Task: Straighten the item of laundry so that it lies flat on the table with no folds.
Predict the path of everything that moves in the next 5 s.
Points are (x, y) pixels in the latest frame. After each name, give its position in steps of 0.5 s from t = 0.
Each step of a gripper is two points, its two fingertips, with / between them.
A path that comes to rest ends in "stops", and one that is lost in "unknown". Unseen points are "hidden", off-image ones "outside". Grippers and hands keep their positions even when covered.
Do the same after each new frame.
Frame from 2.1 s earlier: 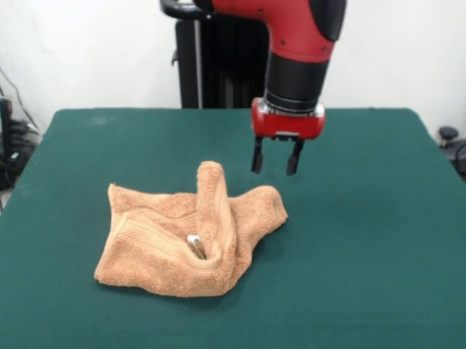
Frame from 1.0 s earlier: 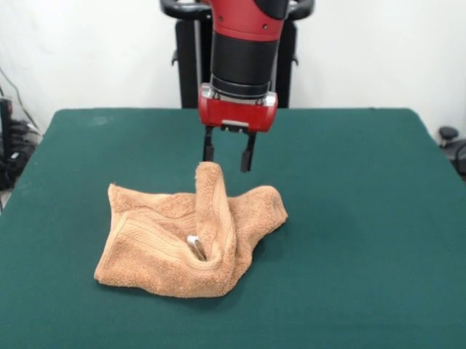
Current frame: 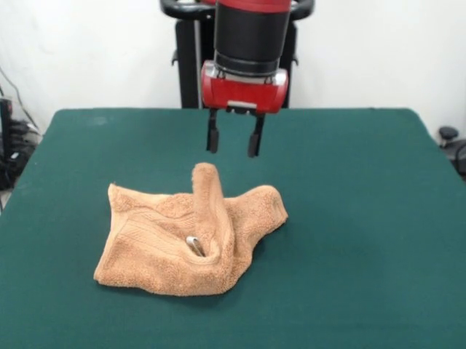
gripper: (251, 156)/(221, 153) (256, 128)/(224, 124) (253, 124)/(219, 120) (239, 123)/(203, 119) (217, 133)/(179, 127) (171, 139)/(134, 132) (131, 138)/(94, 129) (129, 148)/(92, 140) (151, 174)/(114, 167) (156, 207)/(123, 202) (136, 215)/(105, 209)

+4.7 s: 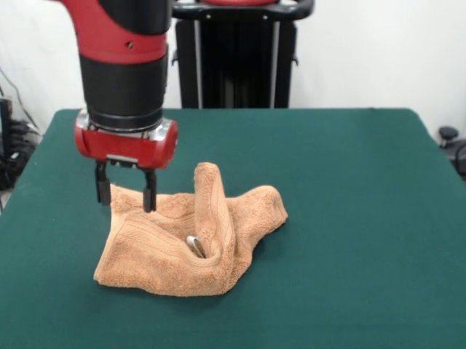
gripper: (148, 211)/(116, 206) (129, 215)/(99, 210) (124, 217)/(93, 211) (124, 222)/(92, 217) (119, 223)/(88, 218) (121, 224)/(90, 219) (137, 235)/(108, 231) (143, 241)/(114, 238) (143, 242)/(114, 238) (148, 240)/(119, 237) (143, 230)/(115, 226)

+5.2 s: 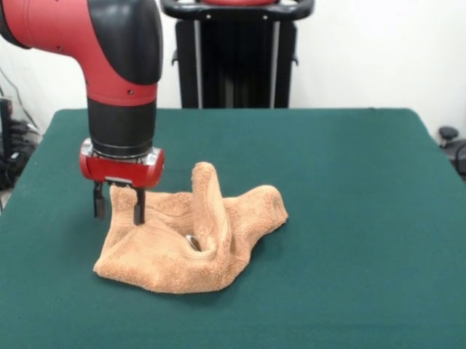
gripper: (136, 224)/(109, 220) (128, 211)/(101, 207) (126, 207)/(100, 203) (126, 208)/(100, 204) (126, 208)/(100, 204) (127, 208)/(101, 204) (128, 208)/(102, 204) stops

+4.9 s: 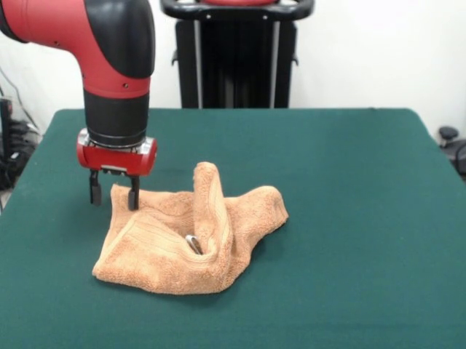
gripper: (131, 210)/(104, 206) (129, 210)/(109, 207) (119, 209)/(119, 209) (118, 210)/(118, 210) (116, 209)/(116, 209) (116, 209)/(116, 209) (116, 210)/(116, 210) (129, 212)/(103, 209) (131, 216)/(103, 212) (133, 217)/(106, 213) (134, 217)/(107, 214)

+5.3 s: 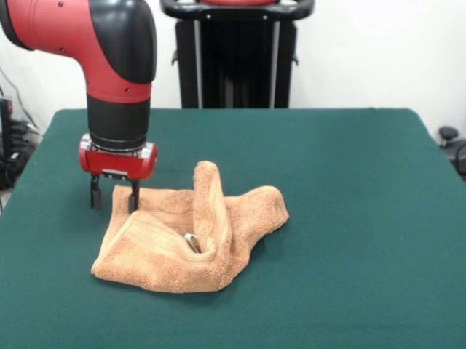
gripper: (130, 214)/(104, 210) (129, 212)/(103, 209) (130, 213)/(104, 209) (130, 212)/(104, 209) (130, 212)/(104, 208) (131, 212)/(104, 208) (128, 212)/(110, 209) (125, 210)/(125, 210) (125, 210)/(125, 210) (126, 209)/(126, 209) (127, 207)/(127, 207)

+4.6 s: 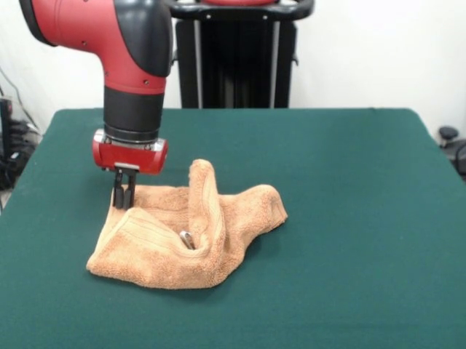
gripper: (126, 209)/(126, 209) (127, 206)/(127, 206) (128, 206)/(128, 206) (128, 206)/(128, 206) (128, 206)/(128, 206) (128, 206)/(128, 206) (128, 206)/(128, 206) (128, 199)/(128, 199) (121, 175)/(121, 175) (110, 159)/(110, 159) (112, 160)/(112, 160)

